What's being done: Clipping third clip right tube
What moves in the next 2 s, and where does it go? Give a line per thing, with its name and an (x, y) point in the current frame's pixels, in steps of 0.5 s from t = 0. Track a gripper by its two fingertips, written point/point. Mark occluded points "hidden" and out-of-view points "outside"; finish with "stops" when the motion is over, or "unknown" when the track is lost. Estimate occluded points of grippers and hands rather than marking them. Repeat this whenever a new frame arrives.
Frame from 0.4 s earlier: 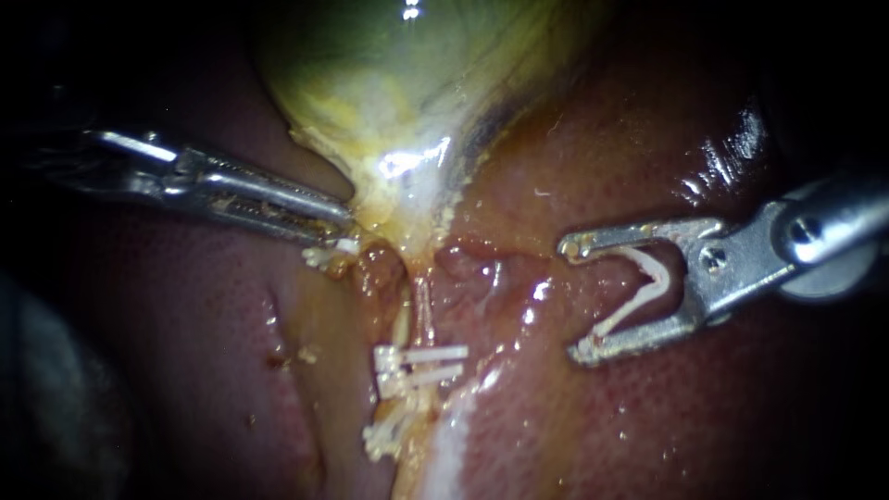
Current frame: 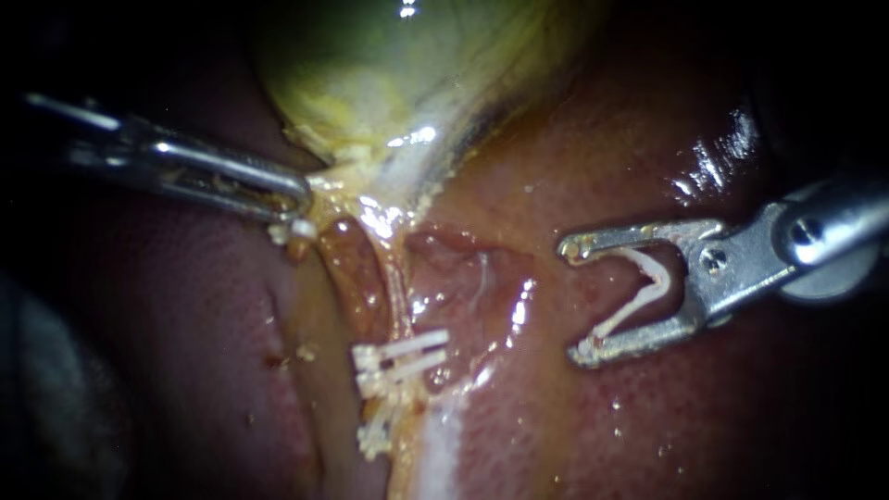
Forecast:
white V-shaped surgical clip: (629, 292) (594, 293) (474, 278) (381, 261) (359, 227)
thin tube with white clips: (404, 350) (394, 342) (396, 345) (395, 344) (391, 324)
left gripper: (311, 187)/(301, 212) (299, 164)/(290, 186) (303, 170)/(294, 191) stops
right gripper: (561, 249)/(574, 357) (528, 250)/(531, 357) (428, 248)/(414, 324) (337, 237)/(315, 289) (309, 208)/(287, 250)

